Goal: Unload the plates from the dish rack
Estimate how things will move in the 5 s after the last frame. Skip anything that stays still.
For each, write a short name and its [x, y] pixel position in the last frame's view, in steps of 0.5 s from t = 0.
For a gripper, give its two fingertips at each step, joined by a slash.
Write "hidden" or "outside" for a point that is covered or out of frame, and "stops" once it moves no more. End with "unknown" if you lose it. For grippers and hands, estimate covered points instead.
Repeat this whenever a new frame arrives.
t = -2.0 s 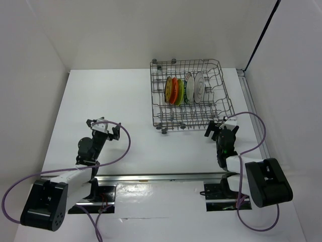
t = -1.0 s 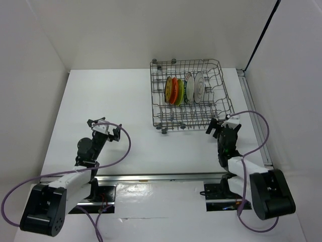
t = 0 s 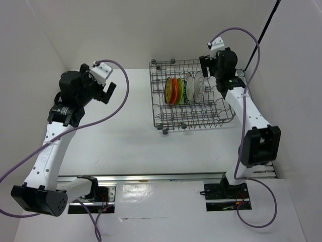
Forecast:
white plate with thin dark rim: [199, 87] [199, 87] [199, 87] hidden [148, 88] [142, 108] [139, 108] [130, 112] [125, 116] [127, 120] [127, 120]
robot's left gripper: [96, 77]/[113, 88] [100, 97]/[115, 107] [97, 94]/[113, 104] [101, 96]/[116, 104] [114, 102]/[128, 106] [124, 109]/[130, 110] [124, 108]/[124, 108] [111, 108]/[111, 108] [116, 122]/[116, 122] [111, 124]/[120, 118] [106, 120]/[116, 114]
robot's right gripper: [206, 66]/[222, 61] [202, 81]/[210, 80] [204, 82]/[204, 82] [207, 55]/[208, 55] [152, 88]/[153, 88] [146, 102]/[146, 102] [139, 97]/[143, 94] [183, 55]/[198, 56] [189, 80]/[202, 81] [191, 86]/[195, 86] [191, 85]/[192, 85]

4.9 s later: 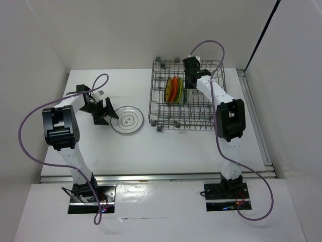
white plate with teal lettered rim: [188, 88] [180, 60] [149, 82] [129, 94] [123, 93] [122, 107] [125, 116] [128, 119] stops
robot's left gripper: [108, 124]/[118, 118] [97, 101]/[110, 99] [110, 92]/[122, 94] [121, 98]/[121, 98] [111, 98]/[111, 98] [107, 116]/[107, 116] [114, 119]/[116, 119] [112, 122]/[119, 122] [109, 121]/[120, 123] [107, 113]/[119, 115] [107, 112]/[119, 114]
robot's right gripper: [192, 86]/[193, 86] [188, 59]/[189, 59] [146, 82]/[147, 82] [136, 91]/[137, 91] [131, 89]/[138, 86] [152, 79]/[164, 77] [158, 85]/[170, 84] [164, 87]/[177, 86] [177, 83]/[190, 83] [180, 87]/[186, 88] [182, 92]/[183, 92]

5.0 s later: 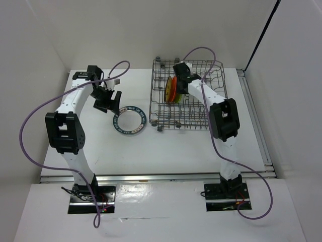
lime green plate: [179, 90] [178, 86] [178, 74] [173, 68] [147, 77] [130, 93] [127, 102] [126, 103] [126, 104] [108, 98] [100, 102]
robot's left gripper: [107, 112]/[119, 114] [108, 108]/[120, 110] [115, 86]/[126, 90] [116, 82]/[128, 88] [117, 81]/[129, 87] [102, 84]/[114, 86] [112, 100]/[116, 101] [108, 99]/[115, 100] [118, 105]/[118, 105] [101, 104]/[101, 104] [93, 107]/[93, 107]
robot's right gripper: [182, 92]/[183, 92] [182, 88]/[183, 88] [187, 72]/[189, 72] [180, 67]/[181, 67] [154, 73]/[155, 72] [133, 99]/[134, 98] [131, 103]/[132, 103] [131, 103]/[131, 103] [130, 104]/[131, 104] [133, 75]/[143, 74] [175, 70]/[186, 71]

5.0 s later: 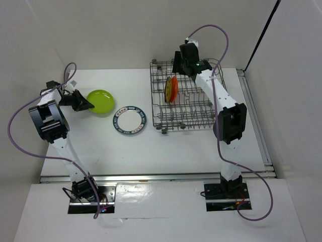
orange plate: [174, 89] [174, 89] [174, 88] [172, 82] [161, 53] [145, 71] [129, 89] [117, 97] [108, 100] [102, 102] [104, 104]
robot's left gripper: [93, 107]/[93, 107] [96, 112]/[98, 110] [91, 115]/[96, 108] [82, 107]/[90, 101] [101, 92]/[109, 90] [111, 95]/[117, 95] [112, 96]/[115, 96] [107, 97]/[107, 97] [97, 106]/[97, 106] [94, 106]/[94, 105] [85, 112]/[94, 107]
robot's right gripper: [175, 70]/[186, 71] [175, 82]/[183, 83] [176, 90]/[179, 90] [178, 83]/[180, 83] [157, 52]/[159, 52] [126, 93]/[127, 93] [124, 96]/[125, 96] [121, 92]/[126, 91] [135, 75]/[146, 72] [141, 78]/[153, 76] [158, 73]/[173, 72]

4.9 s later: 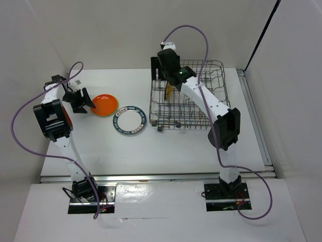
yellow-brown patterned plate: [169, 88] [169, 88] [166, 71] [144, 71] [123, 91] [117, 97] [104, 99] [101, 104] [103, 105] stops
robot's left gripper: [87, 112]/[95, 107] [79, 103]/[89, 99] [81, 101]/[91, 98] [95, 89]/[103, 88] [103, 93]/[110, 92] [111, 98]/[111, 98] [92, 102]/[92, 102] [91, 109]/[95, 107] [89, 112]/[97, 107] [82, 102]/[95, 99] [82, 104]/[95, 101]
robot's right gripper: [156, 74]/[171, 73] [167, 89]/[178, 88] [171, 81]/[172, 81] [142, 63]/[143, 62] [122, 97]/[123, 97] [120, 100]/[121, 100] [124, 94]/[131, 92] [133, 86]/[142, 83] [147, 87]/[158, 86] [224, 84]/[237, 89] [231, 108]/[236, 110]

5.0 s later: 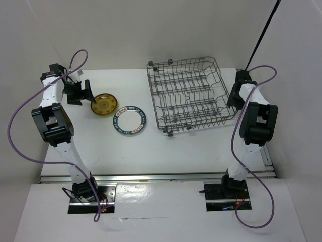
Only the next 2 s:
robot's left gripper: [82, 104]/[95, 101] [83, 104]/[95, 101] [82, 102]/[95, 99] [55, 107]/[73, 104] [39, 123]/[59, 120]
robot's right gripper: [231, 108]/[236, 110] [229, 112]/[232, 113] [229, 92]/[245, 98] [234, 89]/[250, 100] [221, 96]/[238, 105]

